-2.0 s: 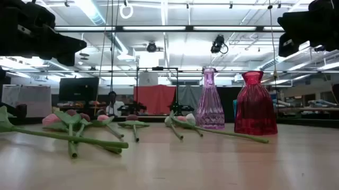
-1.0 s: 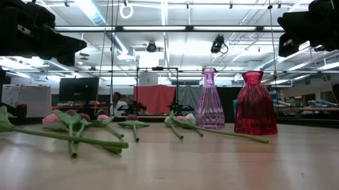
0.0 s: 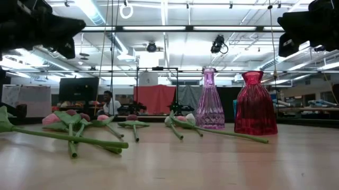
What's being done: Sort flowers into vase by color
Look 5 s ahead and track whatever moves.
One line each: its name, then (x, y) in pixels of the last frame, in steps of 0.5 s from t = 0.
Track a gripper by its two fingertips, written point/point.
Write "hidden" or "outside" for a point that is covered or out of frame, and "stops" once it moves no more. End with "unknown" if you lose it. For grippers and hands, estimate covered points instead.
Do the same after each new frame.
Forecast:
robot's left gripper: (84, 22)/(82, 20) (83, 11)/(81, 9) outside (95, 16)/(92, 8) (107, 25)/(103, 13) (108, 38)/(107, 28) (107, 48)/(105, 40) (102, 62)/(105, 57) stops
robot's right gripper: (282, 18)/(277, 22) outside outside (219, 4)/(218, 7) (176, 9)/(178, 18) (143, 46)/(150, 52) (126, 95)/(135, 97) (128, 117)/(137, 117) (132, 121)/(136, 121) (139, 124)/(139, 124) (134, 103)/(136, 103)

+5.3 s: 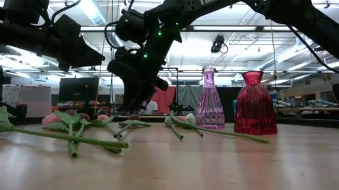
dark red tulip: (131, 125) (131, 126) (156, 127) (140, 109) (148, 60) (155, 36) (171, 28) (190, 24) (210, 10) (214, 15) (207, 54)
pink tulip: (209, 130) (209, 130) (213, 129) (218, 128) stops
white tulip: (173, 127) (173, 127) (191, 128) stops
pink tulip: (106, 125) (106, 125) (128, 126) stops
robot's left gripper: (102, 63)/(105, 59) (102, 63)/(105, 59) (102, 63)/(105, 59) (102, 63)/(105, 58) (106, 48)/(104, 40) (105, 39)/(101, 29) (105, 41)/(103, 32) (105, 43)/(104, 35) (105, 46)/(105, 38) stops
robot's right gripper: (126, 106)/(133, 107) (128, 121)/(136, 122) (134, 124)/(135, 124) (120, 97)/(120, 97) (128, 43)/(128, 43) (135, 19)/(135, 19) outside outside outside outside (200, 9)/(201, 14)

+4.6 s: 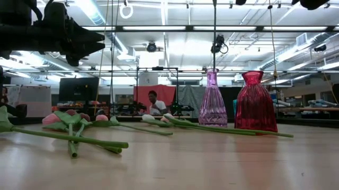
dark red tulip: (215, 17) (208, 55) (212, 56) (210, 57) stops
pink tulip: (218, 128) (218, 128) (218, 128) (218, 128) (218, 128) (218, 128) (218, 128) (218, 128) (218, 128) (215, 125) (201, 113)
white tulip: (192, 127) (192, 127) (192, 127) (192, 127) (192, 127) (192, 127) (192, 127) (192, 127) (192, 127) (190, 127) (182, 127)
robot's right gripper: outside (202, 11)/(204, 18) (210, 10)/(213, 17) (226, 18)/(230, 28) (215, 6)/(219, 18) (215, 30)/(220, 37) (190, 45)/(194, 56) (186, 94)/(192, 96) (206, 127)/(212, 124) (207, 128)/(210, 127) (206, 115)/(206, 114)

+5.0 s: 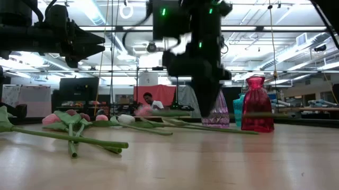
pink tulip: (201, 113) (169, 52) hidden hidden (242, 29) (244, 50) (245, 67) (246, 68) (244, 68) (235, 70) (220, 74)
red glass vase: (257, 106) (257, 106) (257, 106) (257, 106) (257, 106) (257, 106) (257, 106) (257, 106) (255, 106) (245, 107) (230, 108)
robot's right gripper: (206, 115)/(206, 114) (172, 51)/(172, 51) outside (227, 1)/(227, 2) (239, 25)/(239, 26) (247, 59)/(247, 62) (258, 65)/(257, 71) (252, 82)/(253, 87) (246, 97)/(248, 97) (240, 102)/(244, 101) (223, 100)/(227, 98)

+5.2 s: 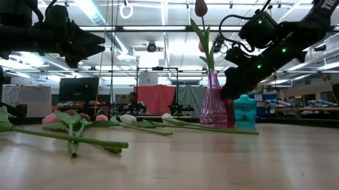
white tulip: (195, 125) (195, 125) (195, 125) (195, 125) (193, 125) (189, 125) (185, 125) (183, 99) (173, 36) (158, 2) hidden
red glass vase: (223, 108) (217, 108) (213, 108) stops
robot's left gripper: (105, 48)/(105, 41) (105, 48)/(105, 41) (105, 48)/(105, 41) (105, 49)/(105, 41) (104, 53)/(105, 46) (104, 52)/(105, 46) (104, 52)/(105, 46) (104, 52)/(105, 45) (107, 40)/(105, 30) (136, 19)/(133, 6) (176, 6)/outside
robot's right gripper: (215, 100)/(219, 99) (208, 97)/(213, 97) (207, 96)/(213, 96) (216, 82)/(222, 83) (224, 59)/(226, 68) (220, 119)/(228, 119) (223, 136)/(228, 135) (225, 116)/(225, 116) (194, 39)/(194, 39) (173, 22)/(173, 22) (172, 8)/(172, 8)

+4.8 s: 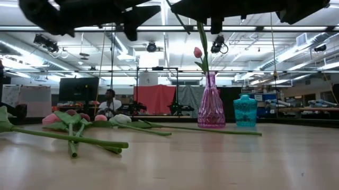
white tulip: hidden hidden hidden hidden hidden hidden hidden (235, 34) (236, 42) (237, 47) (242, 59)
teal glass vase: (245, 111) (245, 111) (245, 111) (245, 111) (245, 111) (245, 111) (245, 111) (245, 111) (245, 111) (245, 111) (252, 111)
robot's left gripper: (163, 7)/outside (179, 2)/outside (178, 1)/(178, 0) (179, 31)/(179, 31) (177, 38)/(177, 38) (178, 40)/(178, 35) (169, 34)/(167, 27) (165, 43)/(163, 37) (161, 45)/(159, 42) (145, 30)/(143, 26) (133, 49)/(132, 45)
robot's right gripper: (172, 9)/(172, 9) (174, 3)/(174, 3) (174, 3)/(176, 6) outside/(186, 4) outside/(170, 4) outside outside (228, 23)/(228, 23) (231, 37)/(232, 37) (231, 41)/(232, 41) (231, 59)/(232, 59)

